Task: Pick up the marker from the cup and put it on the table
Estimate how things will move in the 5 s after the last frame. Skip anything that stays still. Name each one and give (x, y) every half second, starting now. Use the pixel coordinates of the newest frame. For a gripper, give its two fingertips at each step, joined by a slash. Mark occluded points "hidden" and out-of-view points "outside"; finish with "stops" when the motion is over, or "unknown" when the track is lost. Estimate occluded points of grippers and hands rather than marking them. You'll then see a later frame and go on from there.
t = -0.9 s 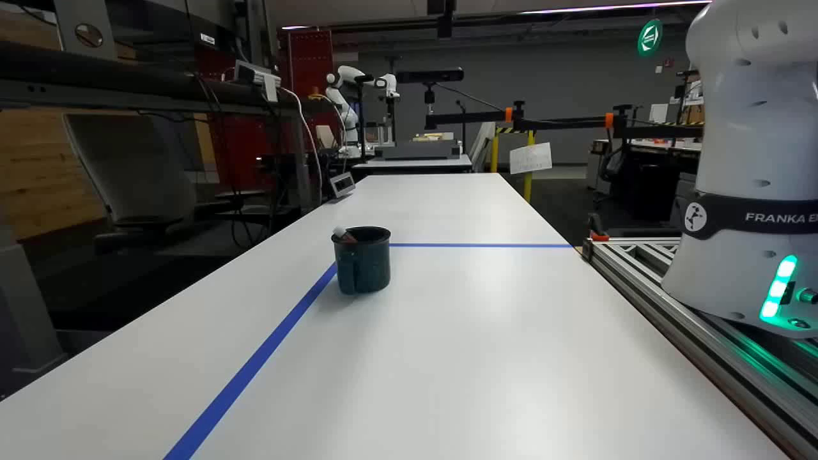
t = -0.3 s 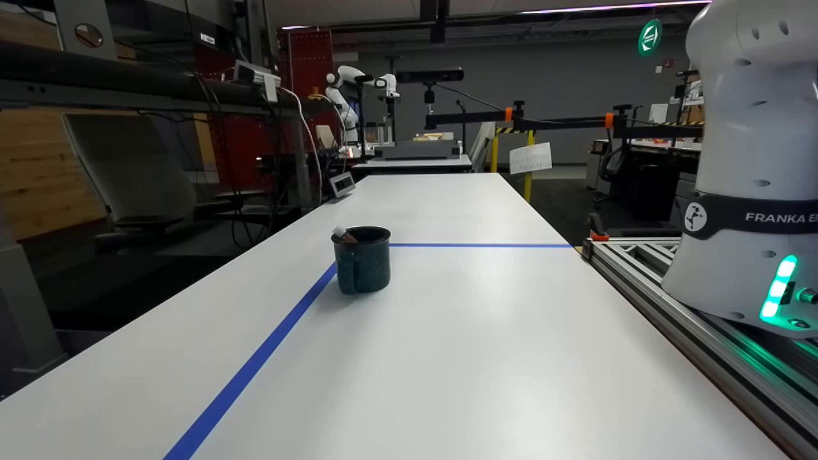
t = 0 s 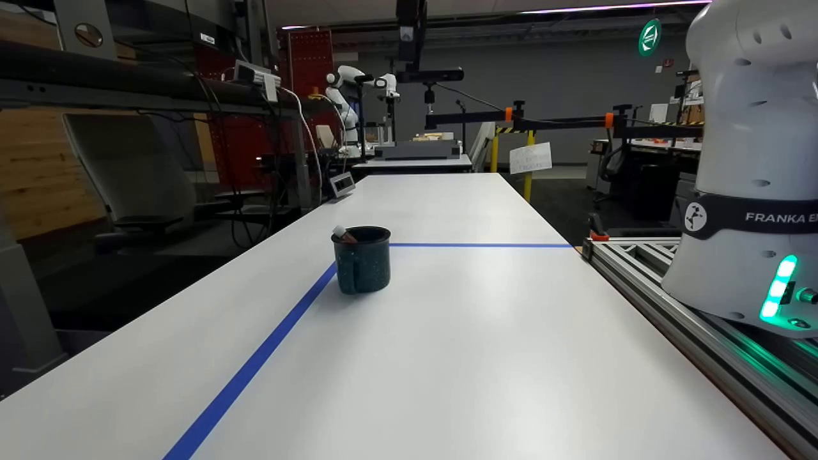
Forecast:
marker with red cap: (358, 253) (358, 253) (358, 253) (358, 253) (358, 253) (358, 253) (358, 253) (358, 253) (358, 253) (359, 252) (355, 233)
gripper: (411, 75)/(407, 65) (393, 123)/(396, 124) (386, 137)/(388, 141) (384, 149)/(385, 155) (379, 171)/(377, 179) (365, 188)/(361, 198) (354, 208)/(347, 217) (345, 216)/(339, 222) (338, 221)/(333, 228) (335, 227)/(333, 230) (329, 211)/(326, 213)

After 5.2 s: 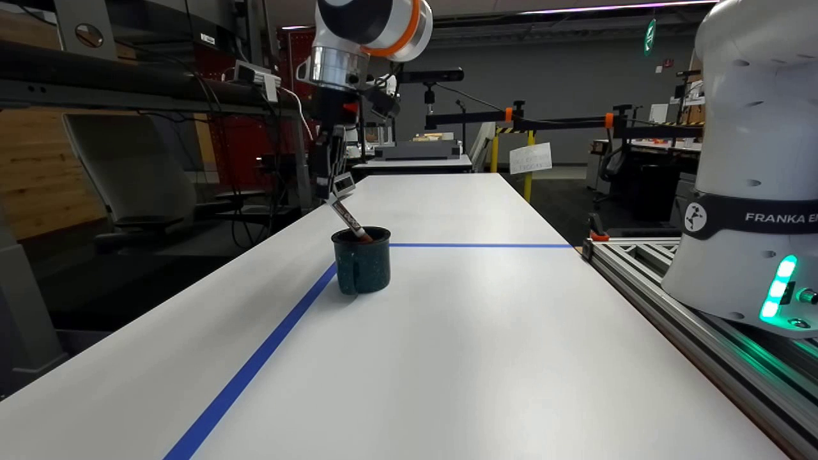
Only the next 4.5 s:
marker with red cap: (353, 222) (360, 202) (373, 194) (399, 220) (406, 236) (407, 249) (400, 254) stops
gripper: (326, 196)/(323, 198) (333, 165)/(330, 167) (356, 167)/(352, 168) (380, 198)/(377, 200) (392, 223)/(389, 225) (382, 237)/(379, 239) (368, 234)/(363, 241) (357, 195)/(345, 205) (344, 165)/(331, 171) (345, 147)/(331, 150)

